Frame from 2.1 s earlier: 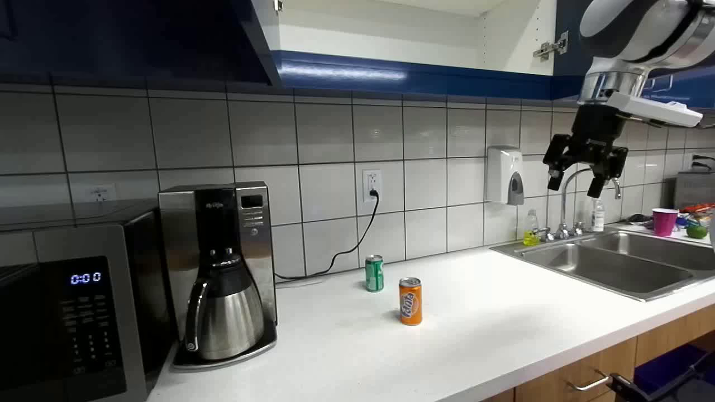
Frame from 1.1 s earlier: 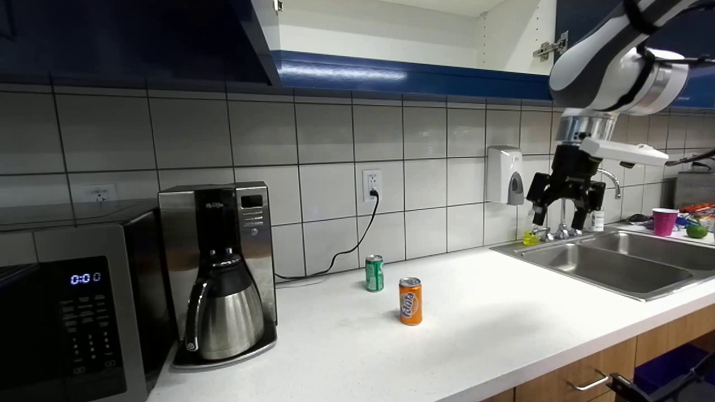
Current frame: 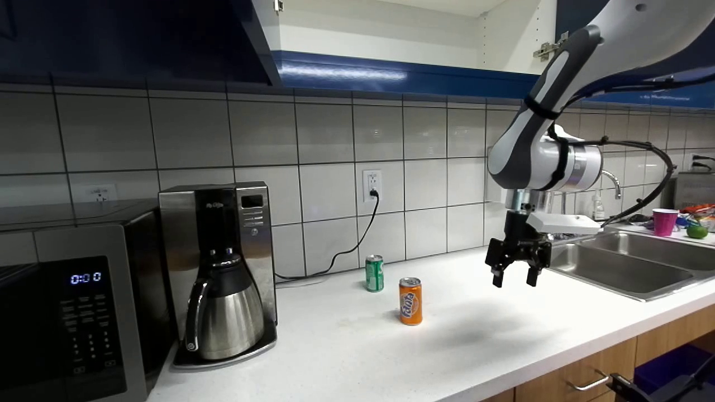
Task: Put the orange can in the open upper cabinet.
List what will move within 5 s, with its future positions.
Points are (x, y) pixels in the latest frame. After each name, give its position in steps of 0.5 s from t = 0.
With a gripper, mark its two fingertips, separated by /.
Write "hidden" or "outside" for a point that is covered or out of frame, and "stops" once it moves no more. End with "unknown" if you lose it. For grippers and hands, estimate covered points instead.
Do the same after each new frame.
gripper: (529, 284)/(499, 286) (513, 298)/(485, 302) (496, 310)/(470, 315) (479, 314)/(454, 322) (466, 318)/(440, 327) (454, 313)/(427, 321) (445, 309)/(417, 314) (440, 303)/(412, 308) (436, 303)/(408, 308) (430, 302)/(402, 307) (428, 304)/(402, 310)

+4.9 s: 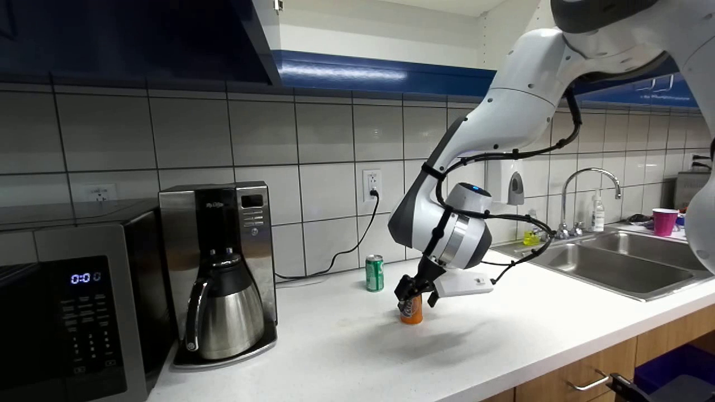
orange Fanta can: (410, 301) (409, 300) (409, 299) (408, 298) (407, 298) (405, 299) (410, 299) (426, 293) (438, 276) (439, 254) (448, 231)
gripper: (428, 303)/(402, 309) (427, 300)/(402, 306) (424, 298)/(399, 304) (419, 295)/(395, 301) (415, 292)/(390, 298) (410, 293)/(392, 298) (410, 293)/(394, 297) (431, 291)/(413, 294) (443, 274)/(425, 276) (443, 252)/(424, 253) (453, 231)/(434, 232)

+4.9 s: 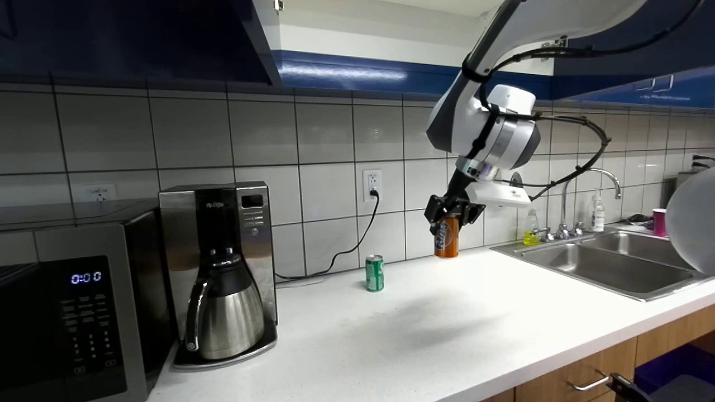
orange Fanta can: (447, 234) (456, 208) (464, 182) (470, 151) (465, 105) (453, 65) (439, 48) (432, 33) (428, 29) (422, 30) (418, 33)
gripper: (451, 234)/(433, 235) (463, 212)/(445, 213) (475, 190)/(456, 191) (475, 156)/(455, 156) (471, 113)/(451, 110) (459, 70)/(438, 65) (445, 53)/(423, 47) (439, 40)/(417, 34) (436, 35)/(414, 29) (430, 37)/(408, 33) (425, 39)/(404, 34)

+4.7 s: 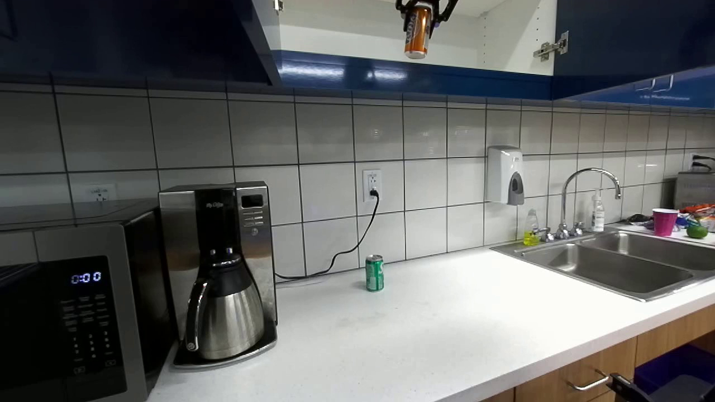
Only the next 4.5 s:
orange Fanta can: (419, 31) (418, 34) (417, 37) (414, 43) stops
gripper: (427, 37)/(405, 32) (425, 41)/(404, 37) (426, 42)/(404, 40) (422, 49)/(402, 46) (426, 49)/(395, 45) (431, 40)/(399, 35) (446, 31)/(413, 24) (462, 35)/(428, 29) (480, 53)/(446, 46) (503, 85)/(468, 78)

